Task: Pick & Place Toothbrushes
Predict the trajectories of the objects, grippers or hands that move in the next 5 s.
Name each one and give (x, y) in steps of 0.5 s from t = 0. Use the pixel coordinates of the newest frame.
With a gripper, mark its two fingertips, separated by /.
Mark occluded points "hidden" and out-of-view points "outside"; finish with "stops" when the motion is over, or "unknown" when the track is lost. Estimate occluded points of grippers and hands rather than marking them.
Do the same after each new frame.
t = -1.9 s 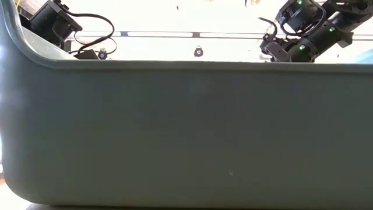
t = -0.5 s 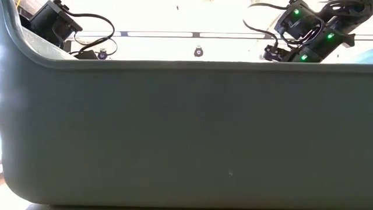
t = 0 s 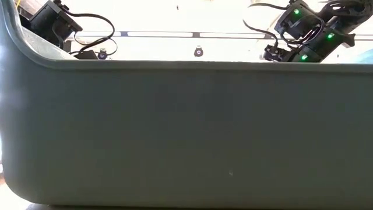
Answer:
right gripper: (268, 104)/(265, 101) (268, 104)/(265, 101) (270, 92)/(267, 90) (304, 102)/(299, 100) (329, 102)/(323, 101) (344, 89)/(334, 88) (359, 101)/(344, 99) (371, 111)/(352, 110) (368, 108)/(346, 107) (367, 114)/(345, 113) (369, 124)/(348, 123)

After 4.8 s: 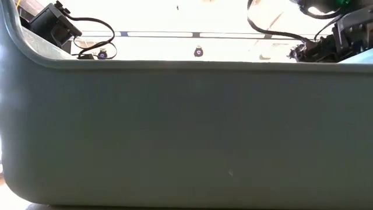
right gripper: (368, 122)/(347, 121) (369, 126)/(348, 125) (369, 129)/(349, 128) (369, 135)/(349, 134) (369, 144)/(354, 143) (358, 126)/(342, 125) (334, 119)/(319, 117) (309, 126)/(294, 124) (310, 128)/(295, 127) (320, 128)/(305, 126) (317, 132)/(307, 131)

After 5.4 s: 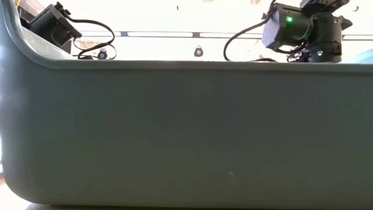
purple toothbrush in clear wrapper: hidden hidden (249, 46) (234, 29) (233, 25) (214, 25) (224, 25) (269, 12) (250, 27) (220, 43) hidden
right gripper: (310, 140)/(307, 139) (301, 88)/(298, 87) (249, 42)/(248, 40) (232, 5)/(232, 2) (232, 0)/(232, 0) outside outside outside (174, 2)/(173, 0) (172, 27)/(171, 21) (169, 36)/(168, 20)

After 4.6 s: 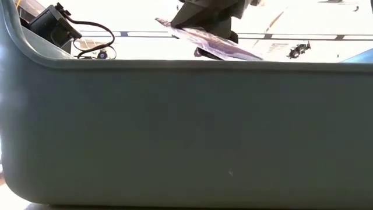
grey-blue plastic bin: (186, 130) (190, 130) (193, 130) stops
right gripper: (171, 30)/(171, 25) (168, 37)/(168, 19) (165, 43)/(165, 14) (168, 32)/(169, 12) (185, 20)/(186, 11) (209, 15)/(210, 10) (225, 7)/(224, 2) (235, 35)/(235, 0) (250, 40)/(254, 4) (259, 47)/(261, 43) (255, 56)/(255, 54)

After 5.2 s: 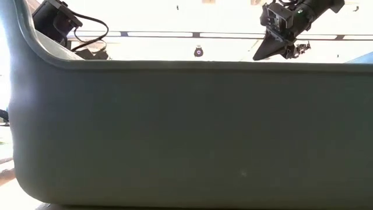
right gripper: (254, 59)/(253, 58) (246, 52)/(245, 51) (253, 62)/(251, 60) (258, 80)/(254, 79) (263, 102)/(255, 101) (270, 108)/(256, 107) (268, 108)/(253, 106) (265, 107)/(250, 105) (263, 107)/(248, 105) (265, 116)/(251, 114) (262, 131)/(249, 130)

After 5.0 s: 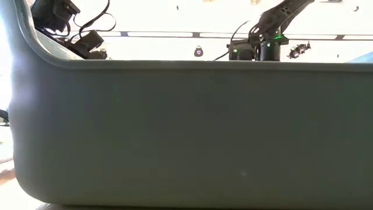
green toothbrush in clear wrapper: hidden hidden hidden hidden hidden hidden hidden hidden hidden (230, 33) (220, 38)
right gripper: (262, 131)/(249, 130) (260, 132)/(248, 131) (258, 133)/(246, 132) (261, 136)/(252, 135) (265, 139)/(259, 138) (269, 143)/(266, 142) (270, 143)/(267, 142) (261, 102)/(259, 100) (245, 51)/(243, 49) (219, 14)/(219, 11) (207, 17)/(207, 15)

